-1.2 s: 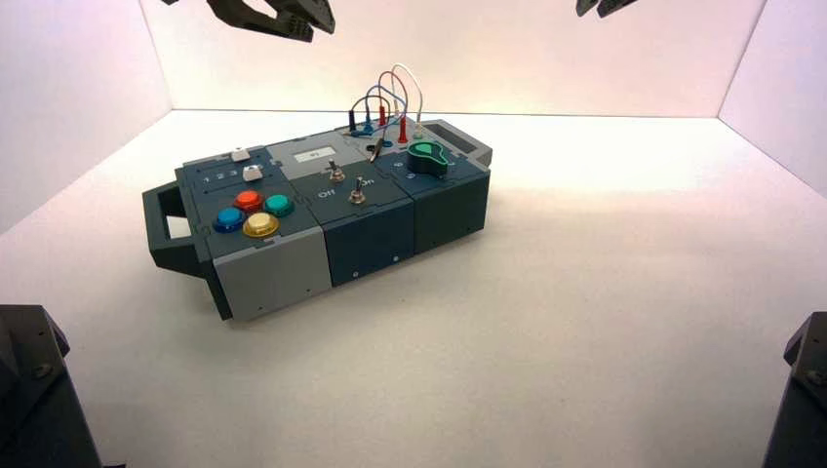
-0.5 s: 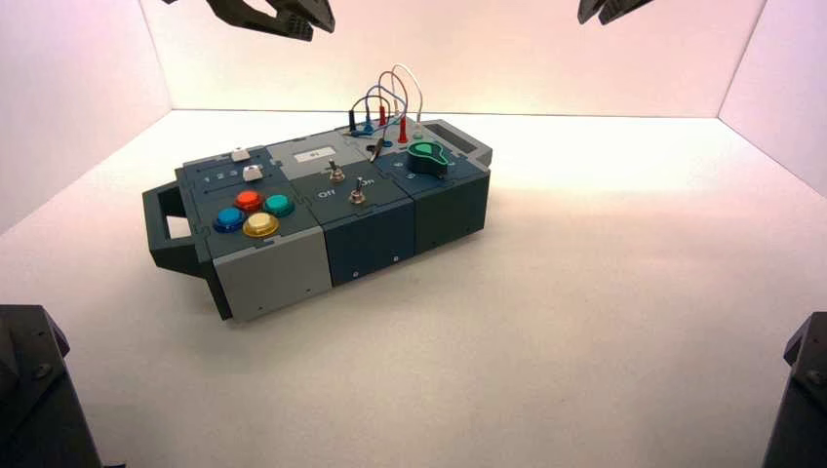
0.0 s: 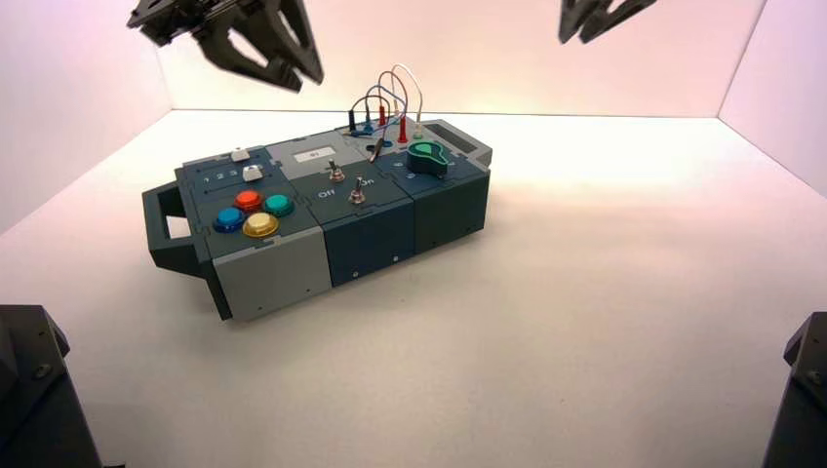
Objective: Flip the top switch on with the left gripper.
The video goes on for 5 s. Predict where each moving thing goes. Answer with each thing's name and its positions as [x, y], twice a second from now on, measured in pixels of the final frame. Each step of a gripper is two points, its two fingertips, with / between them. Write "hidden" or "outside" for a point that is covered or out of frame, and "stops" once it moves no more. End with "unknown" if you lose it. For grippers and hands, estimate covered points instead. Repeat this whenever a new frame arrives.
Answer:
control box with buttons and wires: [326, 209] [326, 209] [326, 209] [326, 209] [326, 209] [332, 206] [348, 206] [361, 207] [357, 208] [346, 208] [345, 208]
metal toggle switch: [336, 172] [336, 172] [336, 172] [336, 172] [336, 171] [342, 169] [358, 170] [370, 171] [366, 172] [358, 172] [357, 172]
left gripper: [298, 89]/[320, 83] [273, 102]/[295, 93] [270, 120]/[293, 110] [273, 127]/[297, 116] [275, 122]/[300, 111] [277, 124]/[301, 114] [286, 137]/[310, 127] [295, 149]/[318, 139] [302, 155]/[324, 147] [309, 163]/[324, 157] [327, 171]/[333, 168]
right gripper: [562, 43]/[583, 43] [498, 91]/[517, 88] [469, 123]/[487, 120] [463, 141]/[478, 138] [461, 149]/[472, 148] [464, 149]/[474, 147] [488, 154]/[499, 152] [508, 159]/[518, 157] [504, 160]/[514, 157] [491, 156]/[499, 154] [490, 156]/[498, 154]

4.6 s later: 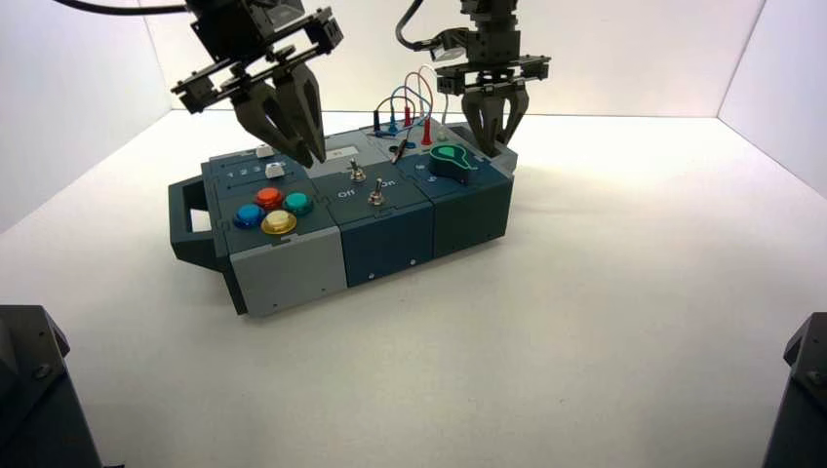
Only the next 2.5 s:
left gripper: [310, 165]/[323, 162] [331, 172]/[336, 169] [342, 177]/[346, 176] [348, 176]/[352, 175] [354, 175]/[358, 173] [390, 162]/[394, 159]

